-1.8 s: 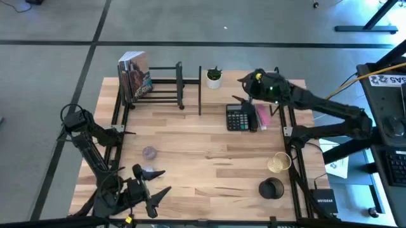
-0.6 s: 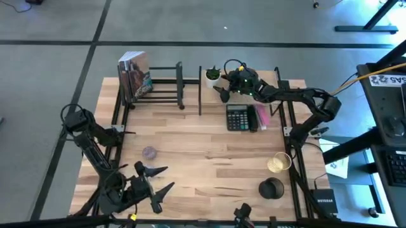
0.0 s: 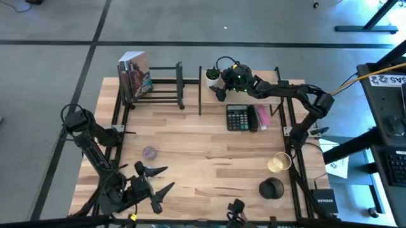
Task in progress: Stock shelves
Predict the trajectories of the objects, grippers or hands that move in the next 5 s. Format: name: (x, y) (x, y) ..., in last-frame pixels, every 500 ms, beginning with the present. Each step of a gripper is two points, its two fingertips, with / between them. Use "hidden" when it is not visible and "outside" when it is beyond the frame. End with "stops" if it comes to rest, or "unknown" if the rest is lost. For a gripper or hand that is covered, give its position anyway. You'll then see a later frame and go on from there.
small plant in white pot: (213, 77) (212, 76) (219, 68) (221, 121) (230, 149) (245, 160) (254, 169) (254, 170) (253, 169) stops
black mesh pen cup: (271, 188) (271, 188) (271, 188) (271, 188) (271, 188) (273, 190) (281, 195) stops
right gripper: (209, 87)/(217, 72) (206, 84)/(212, 71) (211, 76)/(219, 63) (217, 130)/(219, 112) (227, 159)/(229, 139) (240, 169)/(246, 151) (250, 178)/(254, 160) (251, 179)/(254, 161) (250, 179)/(254, 160) (249, 178)/(253, 159) (244, 173)/(246, 155)

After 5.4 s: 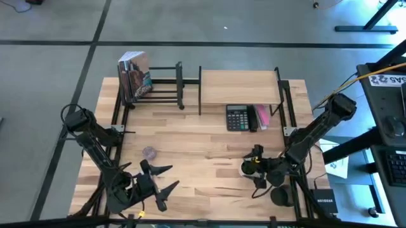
small plant in white pot: (248, 169) (247, 169) hidden hidden hidden hidden (265, 165) stops
right gripper: (242, 175)/(243, 157) (239, 173)/(237, 154) (240, 172)/(239, 158) (250, 173)/(250, 159) (254, 172)/(251, 156) (256, 170)/(250, 151) (258, 168)/(249, 147) (260, 157)/(252, 138) (256, 142)/(256, 131) (248, 129)/(257, 126) (246, 122)/(254, 120)

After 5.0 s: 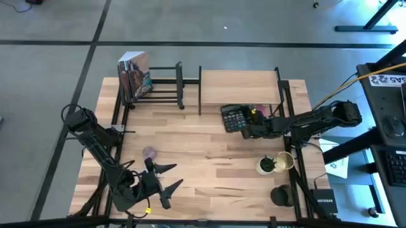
black stapler: (248, 118) (236, 140) (223, 162) (200, 172) (178, 170) (171, 164) stops
left gripper: (177, 164)/(183, 179) (177, 164)/(183, 179) (177, 164)/(183, 179) (170, 168)/(177, 183) (164, 171)/(170, 187) (164, 171)/(171, 187) (165, 171)/(171, 186) (165, 170)/(172, 185) (165, 170)/(172, 185) (165, 170)/(172, 186) (167, 167)/(174, 182)
right gripper: (246, 122)/(254, 120) (235, 144)/(241, 139) (225, 167)/(227, 158) (202, 177)/(202, 167) (179, 175)/(178, 165) (174, 169)/(172, 159) (173, 170)/(172, 160) (173, 172)/(172, 159) (184, 168)/(182, 154) (207, 159)/(205, 144) (251, 138)/(253, 124)

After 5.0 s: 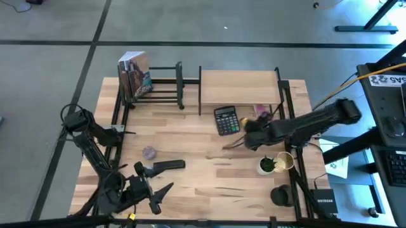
pink stapler: (261, 115) (261, 115) (261, 115) (257, 115) (248, 129) (235, 153) (204, 165) (173, 178) (167, 179) (166, 177) (169, 176)
right gripper: (251, 138)/(253, 124) (259, 126)/(267, 117) (256, 118)/(268, 115) (254, 119)/(264, 115) (249, 135)/(255, 128) (240, 160)/(244, 149) (210, 170)/(210, 160) (180, 181)/(177, 171) (176, 181)/(172, 171) (181, 181)/(176, 165) (213, 172)/(210, 156)

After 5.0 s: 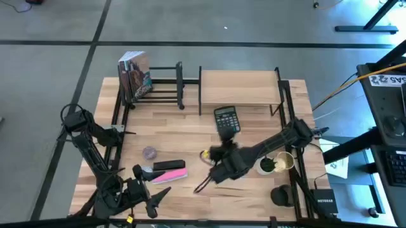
black calculator: (227, 120) (227, 120) (227, 120) (222, 135) (217, 154) (216, 158) (216, 159) (224, 172) (237, 186) (251, 195) (254, 197)
right gripper: (213, 172)/(210, 156) (248, 146)/(247, 130) (237, 130)/(239, 120) (231, 138)/(233, 130) (226, 145)/(228, 138) (221, 145)/(222, 138) (214, 148)/(216, 144) (223, 161)/(225, 156) (238, 174)/(239, 169) (249, 184)/(249, 179) (253, 187)/(253, 180)

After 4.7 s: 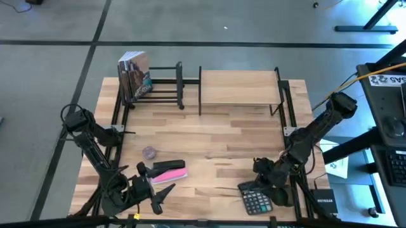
left gripper: (169, 168)/(176, 184) (169, 168)/(176, 184) (167, 135)/(177, 147) (164, 105)/(176, 113) (163, 90)/(176, 96) (163, 83)/(175, 88) (164, 87)/(173, 93) (165, 92)/(172, 98) (145, 76)/(157, 85) (131, 66)/(146, 74) (132, 72)/(143, 75)
right gripper: (251, 188)/(252, 182) (255, 186)/(253, 178) (245, 174)/(245, 162) (237, 166)/(239, 155) (233, 162)/(235, 153) (230, 160)/(233, 151) stops

